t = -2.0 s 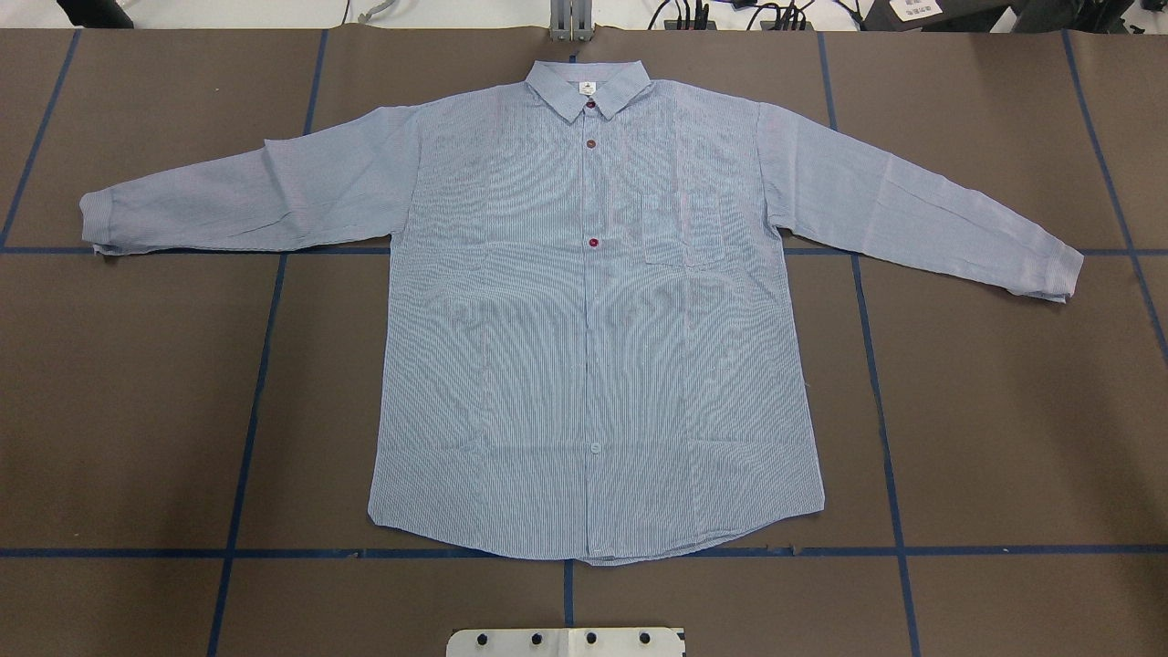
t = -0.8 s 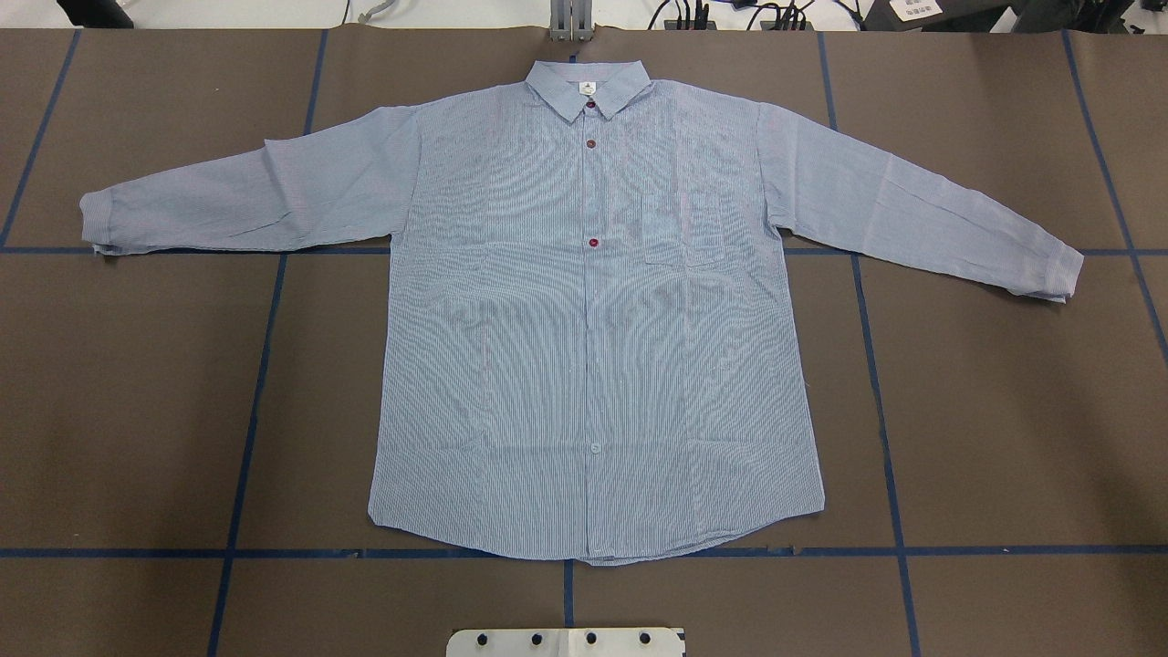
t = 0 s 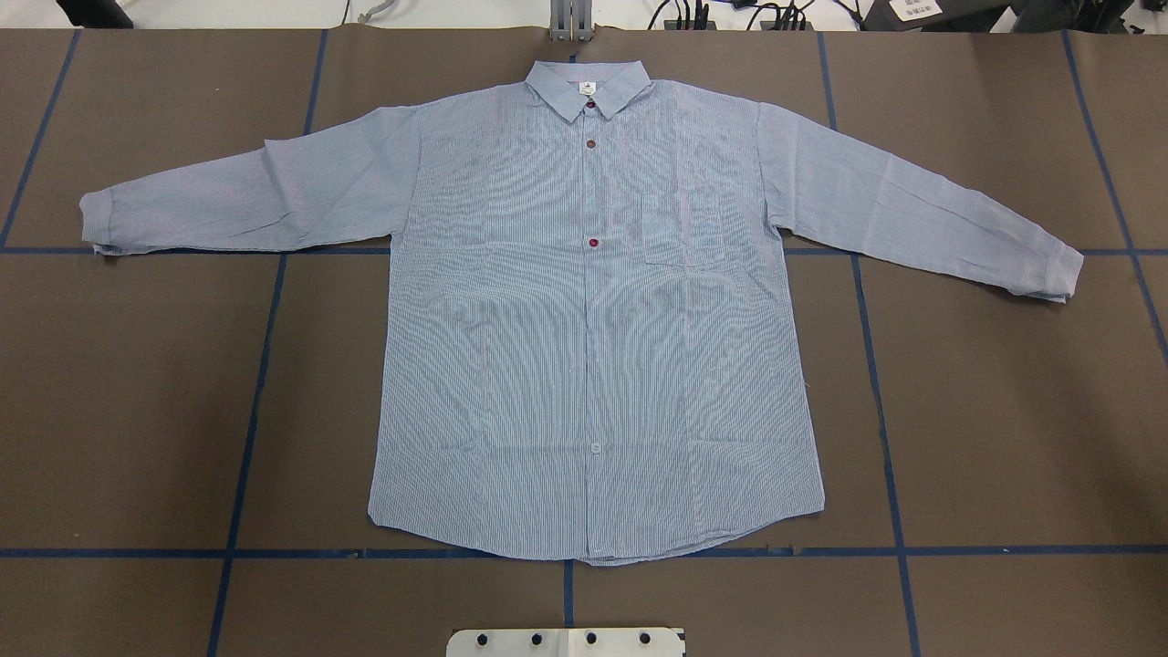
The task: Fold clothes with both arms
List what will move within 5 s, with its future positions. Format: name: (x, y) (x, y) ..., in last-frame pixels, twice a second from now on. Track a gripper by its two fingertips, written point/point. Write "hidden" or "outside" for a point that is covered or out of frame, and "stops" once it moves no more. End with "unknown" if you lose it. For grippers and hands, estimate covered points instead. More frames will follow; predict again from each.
light blue striped shirt: (586, 301) (586, 301) (586, 301) (586, 301) (586, 301) (586, 301) (586, 301) (586, 301) (584, 300) (573, 301) (561, 304)
robot's right gripper: outside (1166, 251)/outside (1059, 271)/(1120, 272) (1061, 281)/(1115, 283) (1046, 271)/(1095, 273) (1035, 274)/(1081, 276) (1036, 281)/(1080, 282) (1045, 284)/(1064, 284) (1035, 268)/(1037, 268) (925, 185)/(927, 185) (712, 126)/(714, 127)

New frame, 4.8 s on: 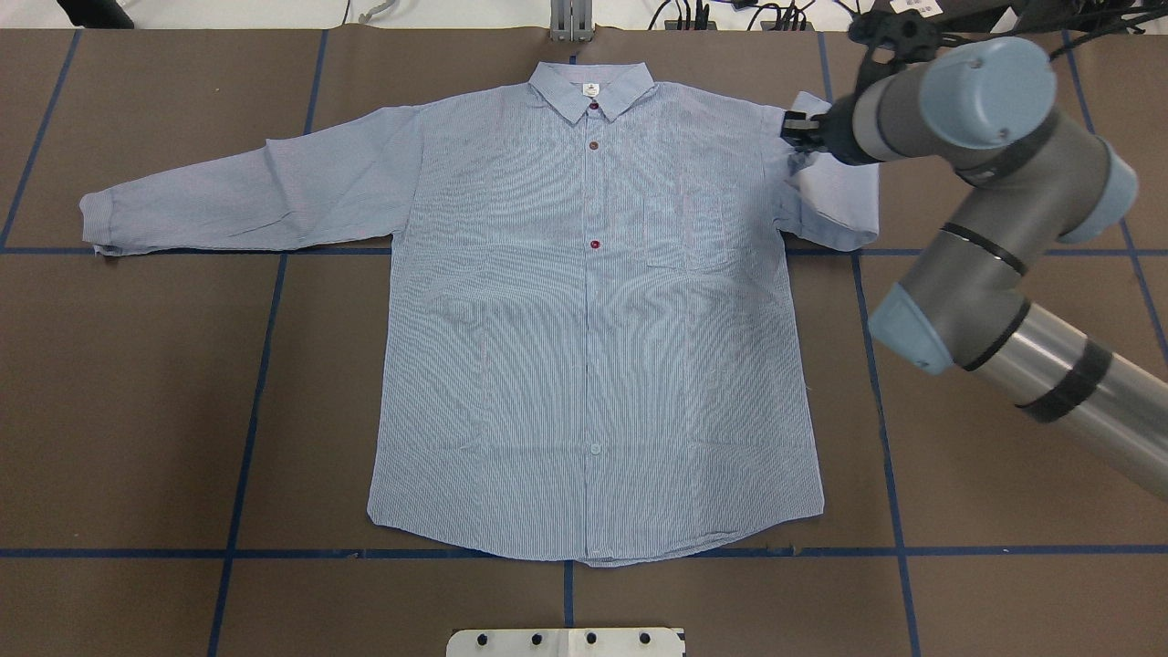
robot's left gripper: outside outside outside outside outside outside outside outside/(49, 201) (70, 214)/(125, 220) (68, 223)/(121, 229) (76, 222)/(123, 227)
robot's right gripper: (803, 144)/(805, 145) (619, 98)/(620, 99) (515, 144)/(517, 145) (445, 181)/(473, 185) (440, 168)/(506, 177) (529, 123)/(601, 134) (752, 110)/(831, 109) (979, 134)/(1053, 124) (1040, 153)/(1113, 143) stops

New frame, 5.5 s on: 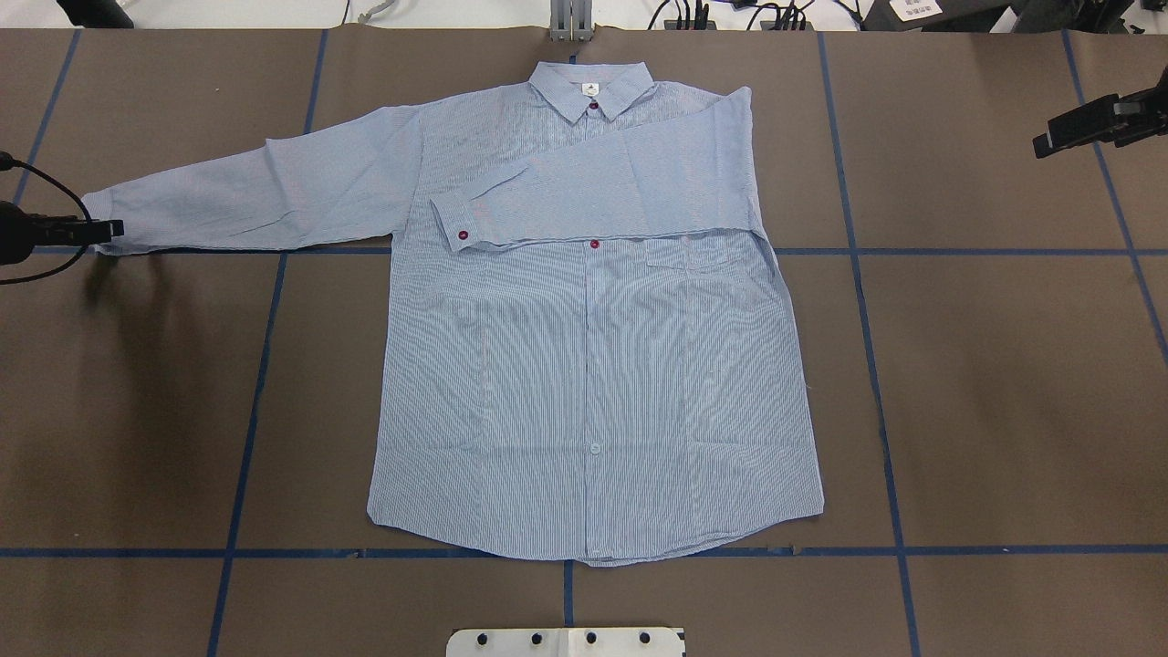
light blue striped shirt: (553, 308) (553, 308) (553, 308) (556, 308) (564, 308) (573, 311) (584, 315) (587, 318) stops
robot's left gripper: (79, 224)/(123, 228) (91, 227)/(124, 231) (110, 228)/(112, 228) (144, 212)/(144, 212) (225, 142)/(226, 142) (414, 145)/(415, 145) (550, 151)/(551, 151) (616, 170)/(616, 170) (648, 200)/(649, 200) (668, 207)/(669, 207) (664, 214)/(707, 210)

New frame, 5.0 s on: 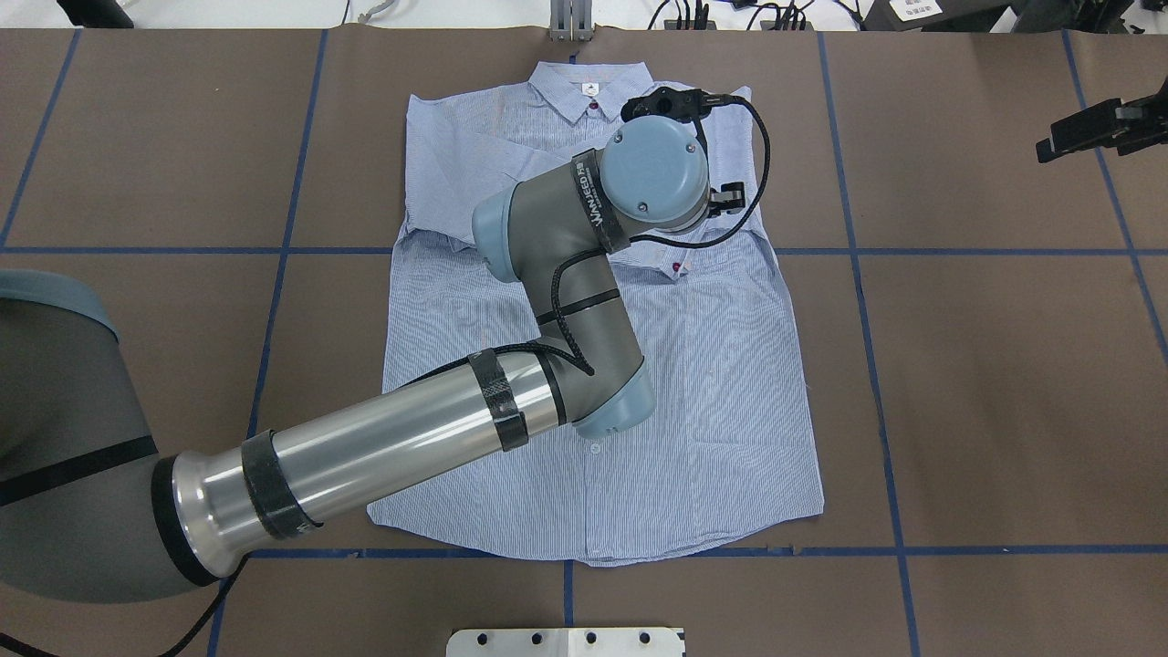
robot's left gripper: (661, 214)/(710, 209) (626, 214)/(699, 221) (512, 260)/(582, 272) (372, 328)/(438, 342) (354, 407)/(423, 423) (364, 456)/(434, 469) (365, 463)/(428, 472) (365, 472)/(420, 472) (364, 480)/(418, 479) (361, 488)/(413, 488) (364, 491)/(407, 491)
robot's right gripper: (1041, 153)/(1114, 146) (982, 165)/(1057, 167) (879, 266)/(957, 276) (839, 377)/(917, 391) (827, 416)/(904, 431) stops

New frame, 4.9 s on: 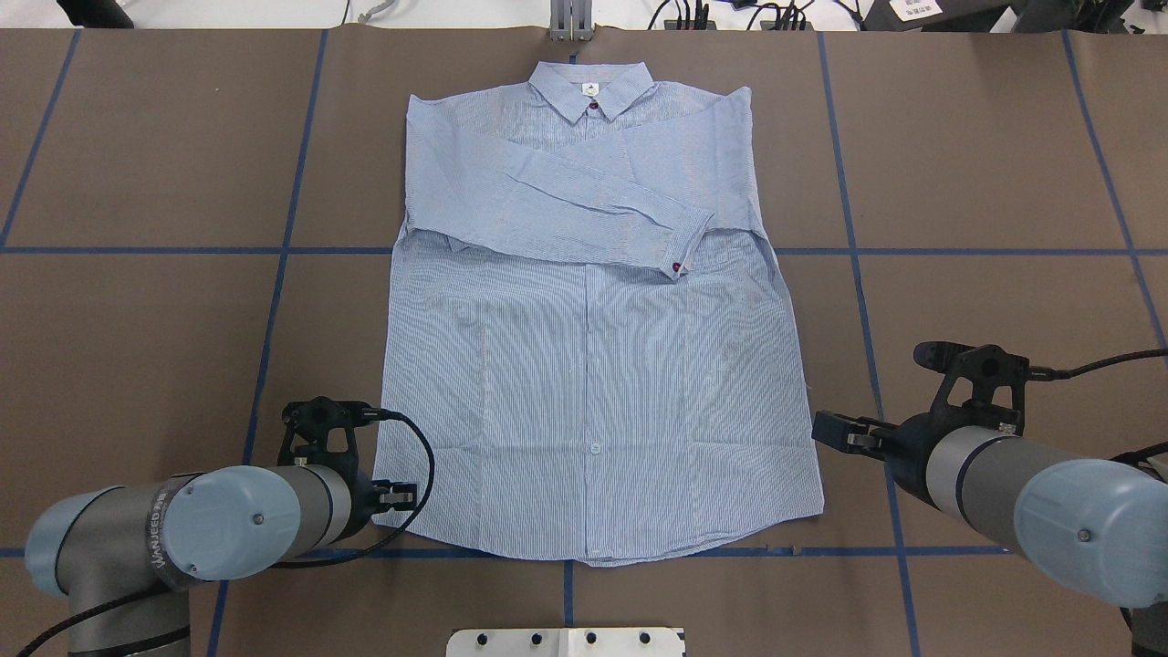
robot's left gripper: (363, 490)/(409, 490) (366, 496)/(408, 496) (370, 501)/(407, 502) (377, 504)/(403, 505) (392, 504)/(393, 504) (397, 503)/(398, 503) stops
robot's right gripper: (824, 420)/(901, 434) (824, 420)/(902, 434) (825, 420)/(902, 434) (825, 420)/(902, 433) (824, 422)/(901, 436) (804, 435)/(875, 450) (806, 464)/(842, 474) (816, 476)/(834, 482) (812, 488)/(832, 493) (809, 497)/(828, 502) (803, 501)/(816, 505)

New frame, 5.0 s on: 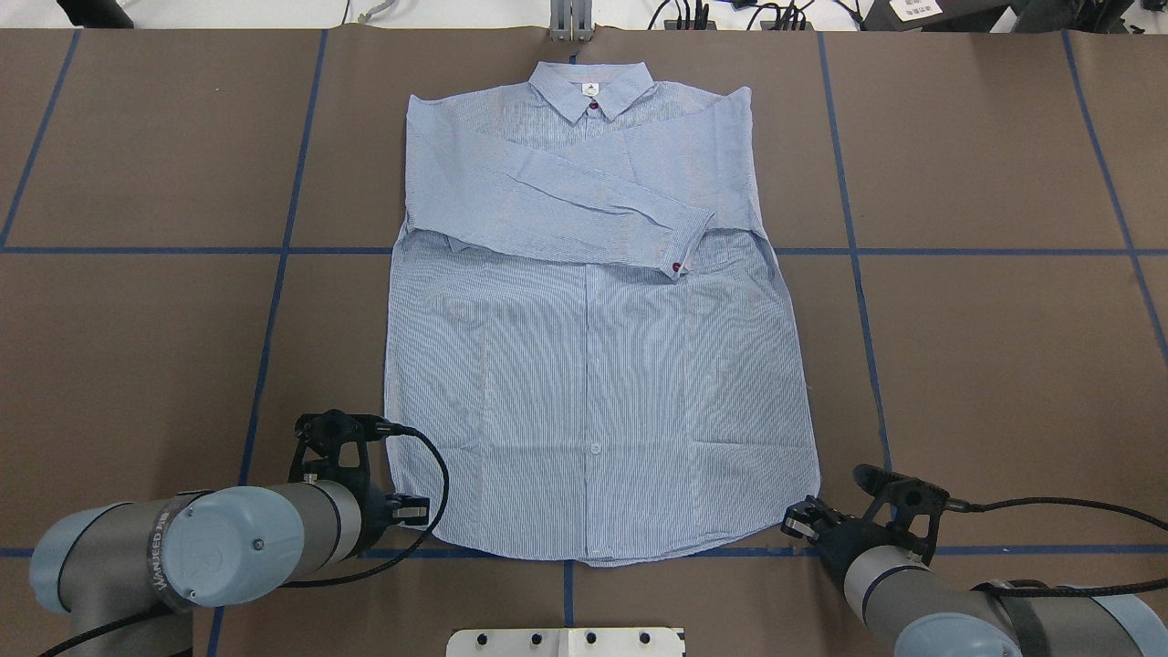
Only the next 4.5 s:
light blue striped shirt: (591, 323) (595, 334) (594, 402) (590, 416) (587, 340) (586, 311) (580, 302) (578, 296) (581, 289) (584, 283)
robot's left gripper: (403, 500)/(404, 500) (413, 498)/(415, 498) (368, 537)/(369, 537) (342, 496)/(343, 497) (376, 339)/(378, 339) (382, 247)/(383, 247) (410, 212)/(411, 212) (397, 190)/(398, 191) stops
robot's right gripper: (805, 501)/(814, 504) (809, 494)/(810, 495) (849, 508)/(851, 509) (889, 460)/(891, 461) (813, 309)/(814, 310) (783, 210)/(785, 210) (761, 170)/(763, 170) (749, 165)/(750, 165) (769, 161)/(770, 161) (769, 163)/(771, 164)

